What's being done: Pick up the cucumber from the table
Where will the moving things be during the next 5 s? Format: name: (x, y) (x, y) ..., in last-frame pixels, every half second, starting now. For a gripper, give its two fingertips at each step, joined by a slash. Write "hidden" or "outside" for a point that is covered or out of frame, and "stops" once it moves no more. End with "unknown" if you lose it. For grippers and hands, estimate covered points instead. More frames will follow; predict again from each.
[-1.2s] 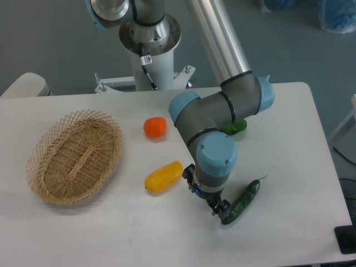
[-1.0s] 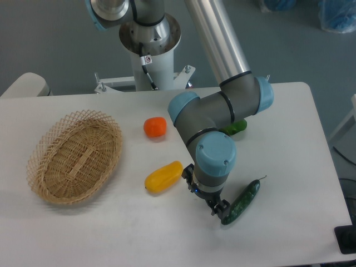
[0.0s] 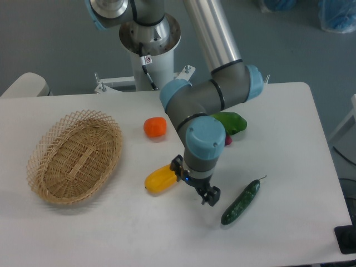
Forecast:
gripper: (204, 200)/(181, 179) (206, 199)/(183, 177) (214, 207)/(191, 186) (217, 216)/(194, 194) (222, 214)/(199, 192) (230, 213)/(206, 192) (233, 219)/(209, 198) (241, 212)/(217, 192) (243, 214)/(218, 195) (244, 222)/(224, 207) (236, 215)/(236, 215)

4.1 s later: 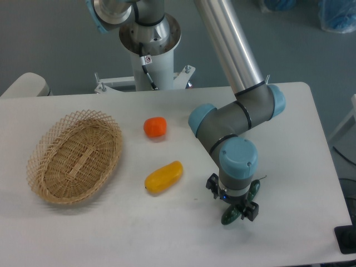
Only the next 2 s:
dark green cucumber: (242, 202) (241, 199) (240, 196) (240, 192) (220, 189)
gripper: (243, 215)/(218, 196) (238, 218)/(229, 211) (236, 212)/(236, 212) (230, 204)/(230, 204) (207, 199)/(206, 199)

